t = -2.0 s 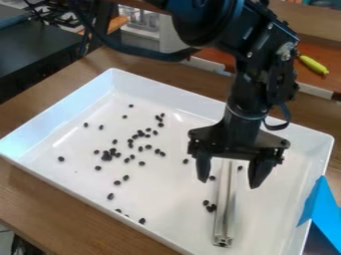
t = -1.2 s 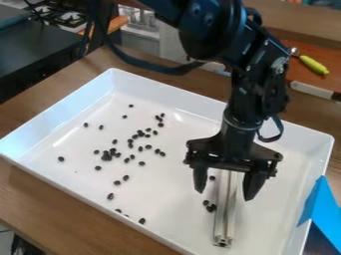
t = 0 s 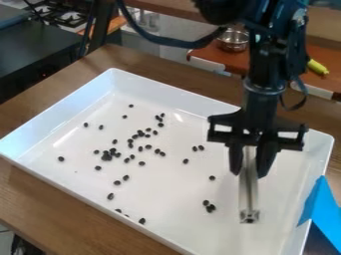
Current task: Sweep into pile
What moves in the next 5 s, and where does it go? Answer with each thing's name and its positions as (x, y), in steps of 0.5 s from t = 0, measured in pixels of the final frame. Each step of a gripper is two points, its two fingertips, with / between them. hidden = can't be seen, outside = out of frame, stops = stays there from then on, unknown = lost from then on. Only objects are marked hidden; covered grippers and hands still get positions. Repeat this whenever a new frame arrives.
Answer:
silver metal bar: (248, 176) (254, 175) (260, 174) (220, 162) (174, 149) (120, 134) (135, 141) (191, 168) (269, 217) (224, 203) (162, 180)
black beans: (141, 153) (141, 153) (141, 153) (140, 153) (132, 152) (113, 150) (103, 151) (100, 152) (100, 152) (99, 151) (96, 150)
black robot gripper: (235, 175)/(261, 177) (242, 174)/(266, 178) (248, 174)/(271, 178) (209, 160)/(230, 164) (165, 145)/(184, 150) (113, 129)/(131, 135) (126, 137)/(146, 142) (179, 165)/(201, 170) (252, 212)/(278, 219) (212, 199)/(236, 206) (154, 173)/(174, 182)

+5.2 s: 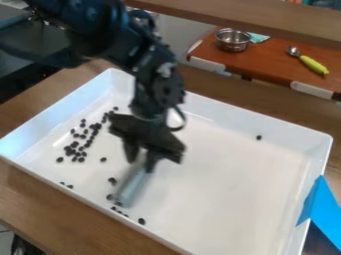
silver metal bar: (137, 171) (90, 153) (155, 153) (249, 162) (278, 169) (274, 163) (257, 155) (241, 149) (210, 135) (154, 113) (121, 100)
black beans: (94, 150) (90, 148) (90, 147) (90, 147) (90, 147) (90, 147) (90, 147) (90, 147) (92, 143) (95, 141) (95, 139)
black robot gripper: (131, 162)/(149, 172) (85, 145)/(102, 156) (148, 148)/(167, 156) (237, 161)/(260, 167) (265, 170)/(290, 175) (261, 163)/(285, 168) (246, 156)/(268, 160) (230, 150)/(251, 154) (200, 136)/(219, 139) (145, 113)/(162, 115) (112, 100)/(129, 102)

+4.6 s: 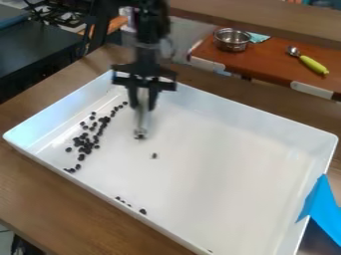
silver metal bar: (143, 108) (126, 102) (152, 113) (183, 127) (201, 141) (196, 137) (157, 135) (112, 138) (97, 136) (148, 141) (181, 152)
black robot gripper: (134, 109)/(151, 110) (117, 103)/(135, 104) (142, 116)/(161, 115) (172, 131)/(193, 128) (191, 144)/(212, 142) (186, 140)/(205, 137) (147, 137)/(166, 136) (103, 138)/(122, 138) (88, 136)/(108, 137) (138, 142)/(159, 143) (171, 151)/(193, 153)

